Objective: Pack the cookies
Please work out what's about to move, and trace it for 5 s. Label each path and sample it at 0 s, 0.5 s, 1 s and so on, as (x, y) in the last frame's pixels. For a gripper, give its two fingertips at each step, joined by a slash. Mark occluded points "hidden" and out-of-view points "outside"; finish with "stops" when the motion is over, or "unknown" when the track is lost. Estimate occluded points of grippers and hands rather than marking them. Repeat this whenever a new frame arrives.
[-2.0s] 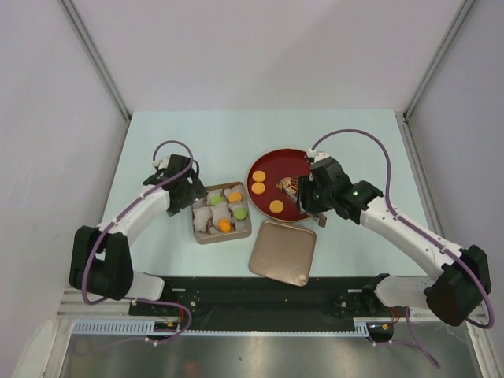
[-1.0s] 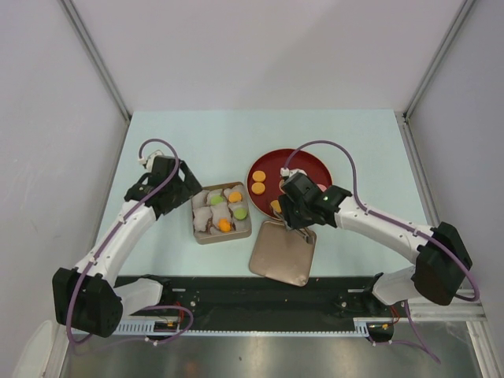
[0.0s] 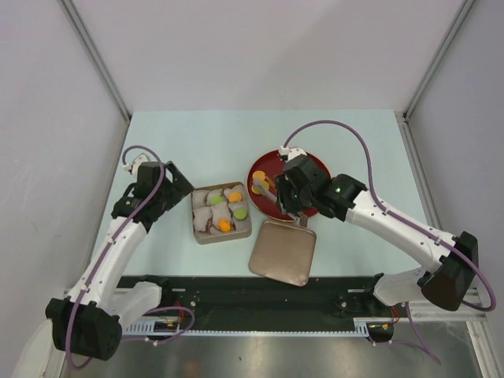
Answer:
orange round cookie: (261, 184) (230, 197) (216, 206) (210, 210) (206, 212) (205, 227) stops
metal tongs: (279, 202) (249, 210) (233, 217) (229, 219) (225, 220) (219, 217) (241, 195) (245, 213) (243, 229) (239, 233) (239, 225)
robot's left gripper: (168, 203)/(189, 185) (159, 219)/(177, 197) (156, 221)/(174, 200) (156, 223)/(174, 201) (156, 224)/(175, 203) stops
robot's right gripper: (278, 205)/(288, 202) (250, 213)/(259, 209) (231, 221)/(240, 216) (225, 223)/(233, 219) (223, 223)/(231, 219) (219, 222)/(230, 216) (233, 204)/(245, 199) (247, 221)/(256, 216) (243, 238)/(251, 232) (238, 240)/(245, 235) (238, 232)/(246, 227)

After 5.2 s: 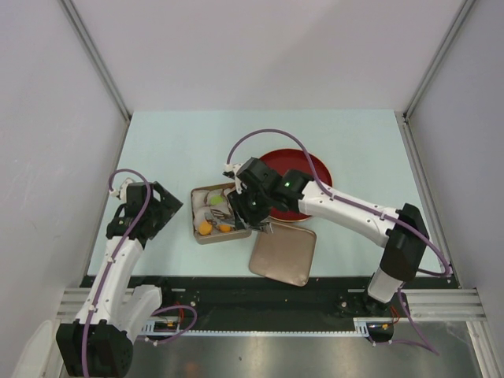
orange round cookie: (205, 228) (205, 228) (204, 228) (202, 228) (202, 227) (203, 226) (204, 225) (204, 226) (204, 225) (203, 220) (200, 214)
metal tongs: (239, 221) (238, 224) (236, 226) (232, 226) (229, 224) (227, 217) (233, 213) (237, 224) (235, 225) (232, 222) (229, 212)
robot's right gripper: (237, 228)/(245, 223) (236, 230)/(244, 226) (235, 233)/(243, 228) (232, 233)/(240, 229) (230, 230)/(238, 226) (225, 224)/(233, 221) (229, 215)/(236, 212) (238, 231)/(245, 227) (235, 231)/(242, 228) (231, 228)/(238, 225) (228, 217)/(235, 214)

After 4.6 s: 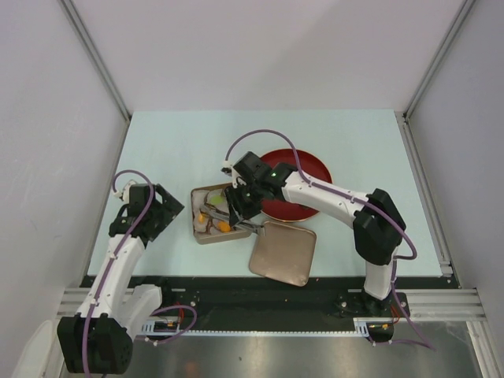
metal tongs: (232, 220) (228, 210) (268, 182) (304, 169) (333, 170) (349, 180) (346, 190) stops
robot's left gripper: (161, 227)/(180, 207) (161, 227)/(180, 207) (162, 227)/(180, 207) (168, 225)/(186, 205) (169, 224)/(187, 205) stops
robot's right gripper: (231, 225)/(238, 222) (226, 214)/(233, 211) (259, 180)/(264, 180) (302, 174)/(306, 175) (325, 169)/(329, 171) (351, 179)/(355, 182) (344, 186)/(356, 195) (317, 175)/(337, 183) (311, 231)/(326, 233) (311, 249)/(321, 250) (311, 247)/(315, 248)

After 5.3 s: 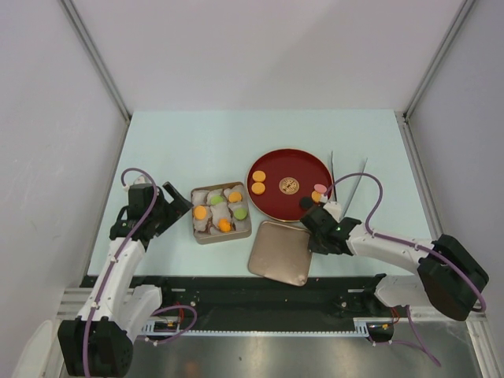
bronze square tin lid: (281, 253) (287, 253) (282, 216) (277, 197) (270, 187) (264, 188) (262, 190) (260, 185) (251, 169) (239, 150) (240, 165)
robot's left gripper: (171, 222)/(191, 205) (171, 222)/(190, 205) (171, 217)/(191, 200) (210, 190)/(225, 184) (228, 176)/(239, 177) (239, 176)/(247, 178) (246, 175)/(248, 175) (247, 174)/(248, 175) (237, 152)/(239, 153) (233, 149)/(236, 151) (252, 163)/(254, 164)
robot's right gripper: (313, 247)/(314, 248) (320, 245)/(320, 245) (315, 201)/(315, 201) (313, 188)/(313, 188) (301, 173)/(301, 173) (296, 176)/(296, 176) (293, 178)/(293, 178) (287, 174)/(302, 175) (309, 156)/(337, 160) (304, 167)/(322, 179) (289, 154)/(303, 167)

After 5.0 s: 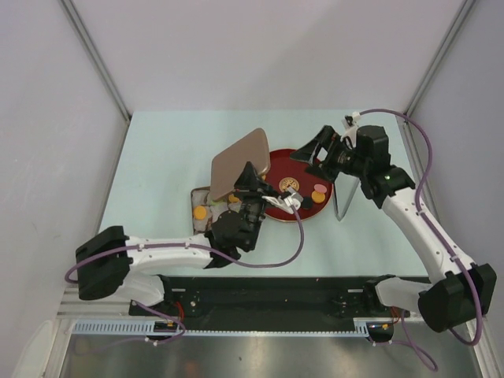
bronze square tin lid: (240, 165) (243, 173) (244, 175) (245, 176) (244, 175) (241, 176) (239, 176) (248, 175) (262, 160) (269, 167) (263, 178)
robot's left gripper: (251, 162)/(253, 164) (258, 178)/(259, 180) (259, 179)/(261, 181) (260, 181)/(262, 183) (259, 180)/(261, 182) (256, 179)/(257, 181) (255, 179)/(256, 181) (258, 177)/(263, 186) (231, 166)/(246, 179) (147, 158)/(184, 152) (160, 182)/(189, 172)
robot's right gripper: (290, 156)/(305, 168) (281, 146)/(294, 158) (264, 154)/(273, 160) (269, 160)/(271, 162) (270, 159)/(273, 160) (263, 161)/(272, 165) (256, 164)/(260, 166) (262, 165)/(263, 166) (286, 149)/(286, 150) (287, 158)/(287, 159) (276, 168)/(276, 169)

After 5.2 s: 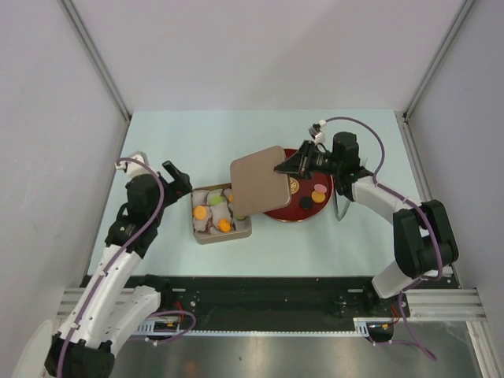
bronze square tin lid: (260, 181) (248, 183) (244, 194) (237, 203) (231, 207) (229, 207) (225, 208) (224, 208) (224, 206) stops
robot's left gripper: (162, 188)/(186, 175) (176, 199)/(194, 184) (180, 209)/(181, 207) (184, 215)/(187, 212) (187, 218)/(188, 217) stops
robot's right gripper: (275, 169)/(275, 170) (265, 171)/(265, 172) (259, 184)/(259, 185) (250, 187)/(251, 188) (246, 193)/(247, 194) (245, 194)/(245, 195) (240, 195)/(241, 196) (241, 192)/(242, 196) (243, 191)/(246, 195) (250, 194)/(254, 196) (248, 194)/(252, 195)

